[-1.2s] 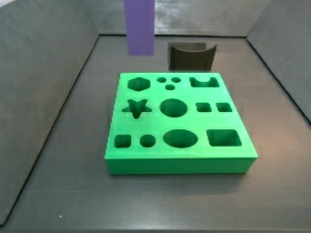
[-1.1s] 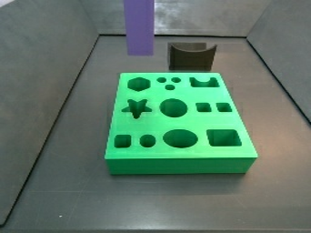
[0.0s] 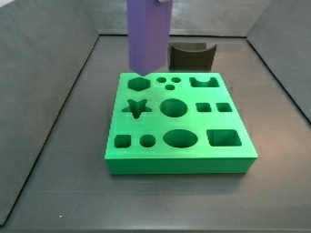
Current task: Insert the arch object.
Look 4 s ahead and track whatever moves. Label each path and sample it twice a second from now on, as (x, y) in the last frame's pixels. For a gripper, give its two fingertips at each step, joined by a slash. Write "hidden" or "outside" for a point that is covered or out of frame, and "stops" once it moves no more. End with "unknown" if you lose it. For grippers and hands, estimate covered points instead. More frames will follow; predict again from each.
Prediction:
purple arch block: (149, 26) (158, 30) (174, 29) (190, 31) (202, 38) (209, 44) (215, 52) (213, 68) (213, 71)
gripper: outside (169, 15)/(156, 7) (177, 18)/(171, 9) (193, 13)/(191, 6) (205, 29)/(203, 21) (214, 38)/(210, 30) (220, 40)/(215, 32) (218, 59)/(215, 51) (218, 63)/(215, 55)

